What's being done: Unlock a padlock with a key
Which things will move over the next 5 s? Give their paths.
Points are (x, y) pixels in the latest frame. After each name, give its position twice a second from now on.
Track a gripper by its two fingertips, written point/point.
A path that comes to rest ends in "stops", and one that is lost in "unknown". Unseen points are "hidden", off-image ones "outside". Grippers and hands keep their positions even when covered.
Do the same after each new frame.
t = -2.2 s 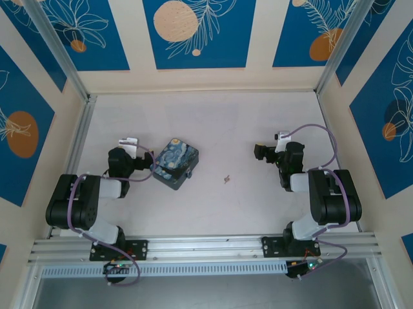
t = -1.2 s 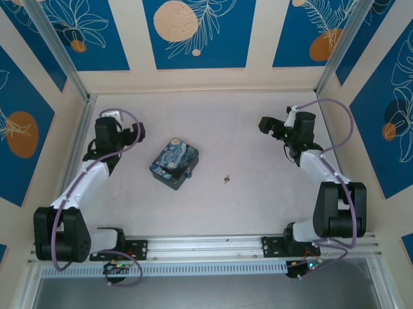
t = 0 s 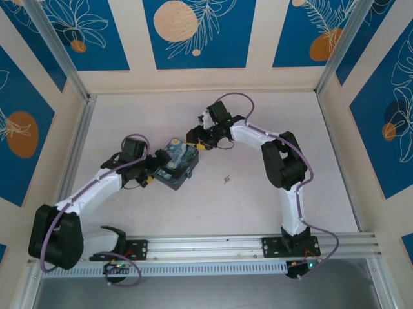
Starry Night tin box: (175, 164) (183, 160) (194, 155) stops
small keys on a ring: (226, 180) (226, 180) (226, 180) (226, 180) (226, 180) (226, 180) (226, 180) (226, 180) hidden hidden (219, 167)
robot's left gripper: (151, 176)/(166, 160) (158, 160)/(175, 146) (171, 150)/(187, 138) (173, 153)/(190, 142) (156, 146)/(173, 134) (153, 155)/(171, 144) (154, 156)/(171, 145) (154, 157)/(172, 145) (155, 156)/(172, 145) (176, 149)/(190, 136) (184, 146)/(197, 133)
robot's right gripper: (191, 139)/(200, 143) (199, 148)/(209, 152) (210, 145)/(219, 151) (212, 150)/(222, 156) (228, 151)/(240, 156) (228, 175)/(240, 177) (227, 174)/(239, 175) (233, 175)/(237, 175) (237, 175)/(238, 175) (220, 153)/(221, 153) (223, 159)/(223, 159)

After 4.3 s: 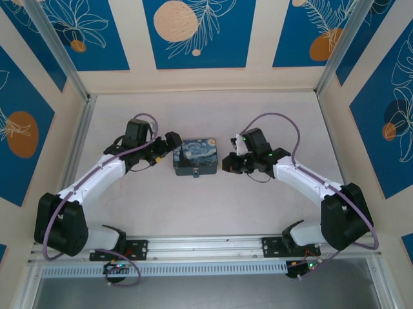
small keys on a ring: hidden (216, 154) (224, 188) (223, 189) (223, 190) (223, 190) (223, 190) (224, 188) (223, 171) (219, 149) (213, 139)
robot's left gripper: (163, 154)/(179, 142) (187, 145)/(199, 132) (183, 147)/(196, 134) (181, 148)/(195, 136) (180, 149)/(195, 137) (180, 149)/(195, 137) (179, 149)/(194, 137) (179, 149)/(194, 137) (179, 150)/(193, 137) (195, 142)/(202, 134) (199, 142)/(206, 136)
robot's right gripper: (227, 163)/(228, 163) (220, 148)/(220, 148) (228, 184)/(229, 185) (232, 179)/(242, 181) (229, 180)/(237, 181) (226, 183)/(232, 184) (228, 184)/(232, 185) (230, 182)/(230, 182) (233, 171)/(233, 171) (226, 137)/(226, 138) (220, 134)/(220, 134)

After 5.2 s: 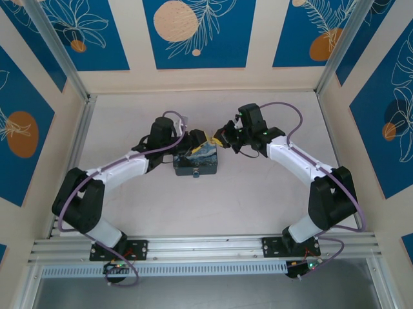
small keys on a ring: (211, 138) (211, 138) (211, 139) (211, 140) (212, 141) (213, 133) (216, 127) stops
robot's left gripper: (202, 143)/(208, 137) (204, 140)/(208, 135) (205, 139)/(208, 136) (207, 139)/(208, 137) (208, 136)/(208, 136) (209, 127)/(209, 127) (212, 120)/(212, 120) (213, 115)/(213, 115) stops
robot's right gripper: (219, 134)/(219, 134) (219, 135)/(219, 135) (220, 136)/(220, 136) (220, 137)/(220, 137) (224, 130)/(235, 146) (237, 113)/(248, 125) (223, 113)/(226, 116) (219, 118)/(221, 119) (221, 117)/(223, 119) (222, 113)/(223, 116) (221, 113)/(222, 115)

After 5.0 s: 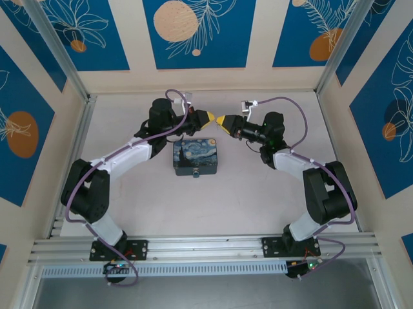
small keys on a ring: (217, 124) (214, 124) (215, 124) (215, 127) (215, 127) (216, 129) (216, 130) (218, 135) (214, 149) (211, 152) (210, 147)
robot's left gripper: (212, 115)/(212, 115) (212, 115)/(212, 115) (212, 115)/(212, 115) (212, 115)/(212, 115) (212, 115)/(212, 115) (211, 117)/(211, 117) (211, 119)/(211, 119) (184, 122)/(196, 114) (180, 180)/(196, 178) (184, 176)/(200, 177) (191, 172)/(205, 173)
robot's right gripper: (221, 113)/(222, 115) (219, 113)/(220, 115) (219, 113)/(219, 115) (219, 115)/(220, 117) (220, 116)/(220, 116) (221, 118)/(221, 118) (221, 119)/(221, 119) (225, 124)/(225, 124) (221, 141)/(221, 141) (217, 142)/(217, 142) (216, 139)/(216, 139)

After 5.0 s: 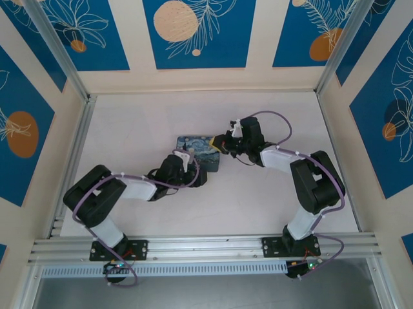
Starry Night tin box: (198, 153) (200, 152) (201, 150) (204, 147) (206, 145) (206, 144) (206, 142) (210, 140) stops
robot's left gripper: (191, 172)/(205, 173) (199, 166)/(212, 166) (199, 167)/(213, 167) (205, 164)/(217, 163) (204, 165)/(217, 163) (203, 162)/(217, 163) (205, 160)/(219, 162) (211, 156)/(223, 153) (211, 155)/(221, 150) (212, 155)/(219, 149) (211, 154)/(216, 148)

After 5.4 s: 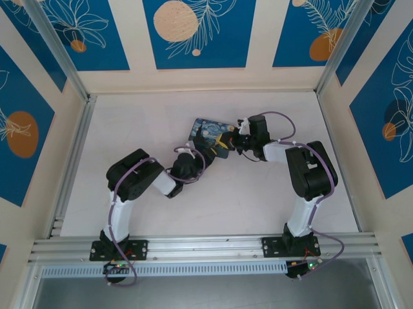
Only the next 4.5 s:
Starry Night tin box: (211, 138) (211, 138) (211, 138) (211, 139) (209, 145) stops
small padlock: hidden hidden hidden hidden hidden hidden (203, 153) (205, 150) (206, 145) (206, 145)
small keys on a ring: (216, 144) (216, 144) (216, 144) (217, 145) (223, 155) (222, 173) (218, 178) (216, 172) (216, 165) (214, 160)
robot's left gripper: (209, 156)/(214, 151) (210, 154)/(214, 150) (210, 154)/(212, 152) (211, 153)/(211, 152) (207, 159)/(208, 158) (205, 161)/(205, 161) (201, 157)/(202, 156) (206, 152)/(206, 151) (207, 149)/(208, 148) (208, 149)/(208, 148)
robot's right gripper: (222, 137)/(222, 137) (222, 137)/(222, 137) (222, 137)/(222, 137) (223, 136)/(223, 136) (231, 150)/(231, 150) (230, 172)/(230, 172) (224, 171)/(224, 171) (222, 163)/(222, 163) (223, 155)/(223, 155) (222, 151)/(222, 151)

